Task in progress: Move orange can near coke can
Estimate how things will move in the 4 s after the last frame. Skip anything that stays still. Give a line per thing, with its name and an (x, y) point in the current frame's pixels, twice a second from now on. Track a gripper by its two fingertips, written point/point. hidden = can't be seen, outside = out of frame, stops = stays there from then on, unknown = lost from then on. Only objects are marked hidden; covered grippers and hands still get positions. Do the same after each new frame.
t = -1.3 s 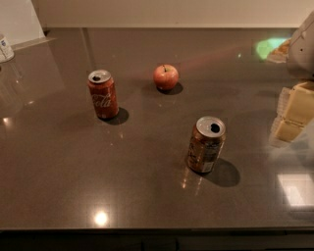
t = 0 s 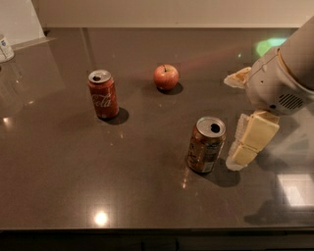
orange can: (206, 145) (206, 145) (202, 141) (198, 135) (193, 129) (170, 120) (147, 111) (129, 106) (123, 105)
robot gripper: (230, 167)/(225, 81) (217, 172)/(213, 89) (207, 165)/(205, 96) (199, 152)/(198, 103) (191, 140)/(190, 109) (168, 129)/(168, 101) (144, 118)/(146, 93) (125, 112)/(128, 89) (118, 110)/(122, 87)

